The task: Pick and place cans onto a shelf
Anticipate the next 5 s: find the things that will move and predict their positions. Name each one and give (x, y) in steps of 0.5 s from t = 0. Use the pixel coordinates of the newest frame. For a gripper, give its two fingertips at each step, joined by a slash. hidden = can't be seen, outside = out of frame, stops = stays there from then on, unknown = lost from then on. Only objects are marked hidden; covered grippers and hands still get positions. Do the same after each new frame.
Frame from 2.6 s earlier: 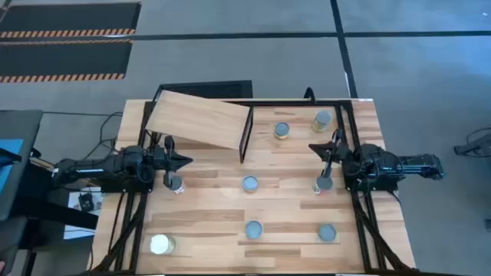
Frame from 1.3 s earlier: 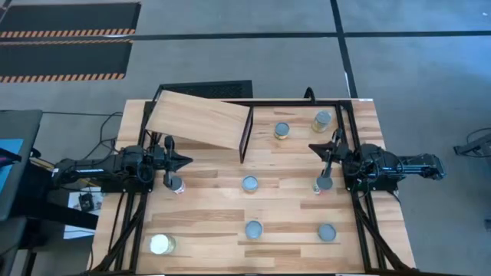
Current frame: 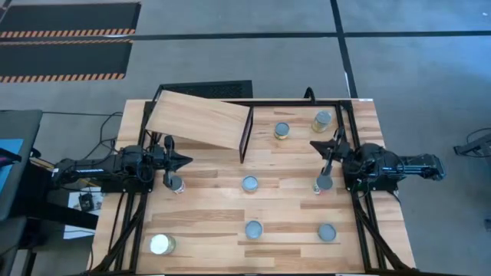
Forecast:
robot's right gripper: (310, 143)/(311, 141) (315, 134)/(316, 133) (294, 136)/(294, 136) (278, 139)/(278, 138) (274, 135)/(278, 129) (277, 135)/(281, 131) (281, 142)/(281, 141) (281, 146)/(281, 146) (251, 112)/(251, 112) (230, 111)/(230, 111) (234, 113)/(234, 113)

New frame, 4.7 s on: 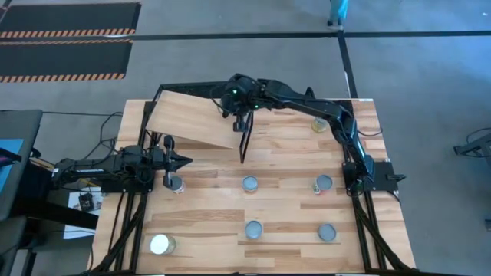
robot's left gripper: (192, 161)/(192, 161) (192, 161)/(192, 161) (192, 161)/(192, 161) (192, 161)/(192, 161) (192, 161)/(192, 161) (193, 162)/(193, 162) (193, 163)/(193, 163) (193, 163)/(193, 163) (211, 169)/(211, 169) (236, 186)/(236, 186) (247, 191)/(246, 193)
robot's right gripper: (229, 111)/(229, 110) (235, 114)/(235, 114) (237, 117)/(237, 115) (236, 117)/(236, 114) (234, 117)/(234, 113) (236, 132)/(236, 132) (244, 145)/(244, 145) (270, 146)/(270, 146) (278, 145)/(278, 145) stops

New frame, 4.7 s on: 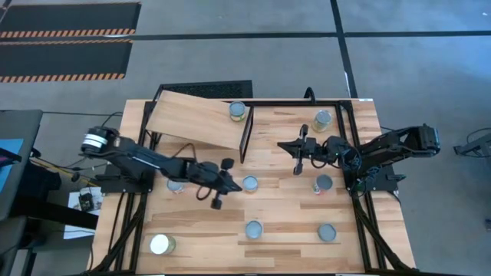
short can with orange label: (249, 184) (249, 184) (249, 184) (246, 185) (231, 166) (215, 131) (218, 114) (216, 110) stops
robot's left gripper: (242, 190)/(242, 190) (246, 191)/(245, 195) (246, 188)/(245, 192) (246, 194)/(246, 194) (231, 179)/(231, 179) (215, 127)/(215, 127) (222, 117)/(222, 117) (220, 113)/(220, 113) (220, 113)/(220, 113) (216, 105)/(218, 109) (217, 139)/(217, 140)

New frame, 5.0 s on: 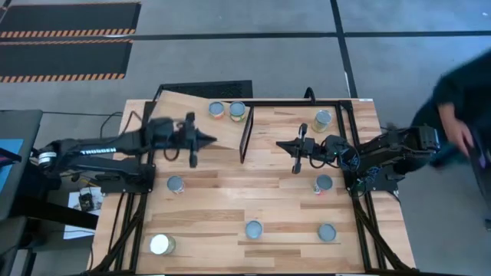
tall can with colourful label: (323, 185) (323, 185) (323, 185) hidden hidden (296, 195) hidden hidden hidden (229, 185) (229, 185)
robot's left gripper: (217, 139)/(217, 140) (213, 161)/(213, 161) (212, 162)/(212, 162) (212, 162)/(212, 162) (212, 163)/(212, 163) (212, 163)/(212, 163) (211, 165)/(211, 165) (211, 165)/(211, 165) (211, 170)/(211, 170) (213, 170)/(213, 170) (217, 179)/(217, 179)
robot's right gripper: (276, 143)/(276, 143) (276, 153)/(276, 153) (295, 174)/(295, 174) (316, 192)/(321, 186) (319, 190)/(320, 187) (269, 190)/(269, 190) (234, 190)/(234, 189) (231, 192)/(231, 186) (244, 191)/(244, 190) (256, 166)/(256, 166) (270, 158)/(270, 158)

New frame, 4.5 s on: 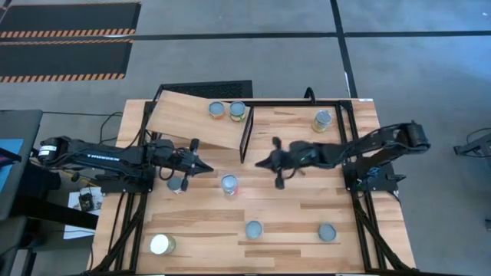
tall can with colourful label: (229, 185) (229, 185) (229, 185) (227, 180) (222, 172) (218, 165) (210, 142) (201, 115) (196, 99) stops
robot's left gripper: (213, 170)/(213, 170) (217, 179)/(217, 179) (225, 186)/(223, 191) (226, 184)/(225, 188) (223, 184)/(223, 184) (215, 176)/(215, 176) (196, 117)/(196, 117) (195, 99)/(195, 99) (201, 102)/(201, 102) (199, 102)/(199, 102) (197, 99)/(197, 100)
robot's right gripper: (256, 166)/(256, 166) (270, 158)/(270, 158) stops

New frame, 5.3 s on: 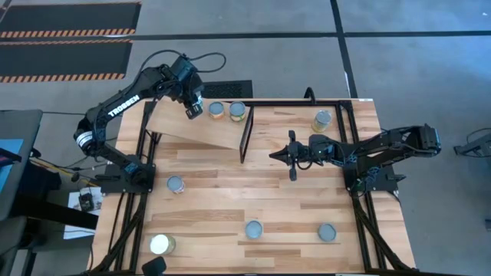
robot's left gripper: (196, 99)/(197, 100) (193, 95)/(196, 100) (202, 129)/(202, 135) (212, 172)/(211, 178) (197, 214)/(197, 214) (182, 233)/(182, 233) (173, 257)/(175, 259) (159, 251)/(167, 257) (160, 245)/(167, 250) (162, 243)/(167, 247) (177, 233)/(177, 233)
robot's right gripper: (269, 156)/(269, 156) (269, 156)/(269, 156) (270, 156)/(270, 156) (270, 155)/(270, 155) (270, 156)/(270, 155) (269, 149)/(269, 148) (264, 144)/(264, 143) (264, 146)/(264, 145) (261, 145)/(261, 144) (257, 143)/(257, 142) (257, 143)/(258, 142)

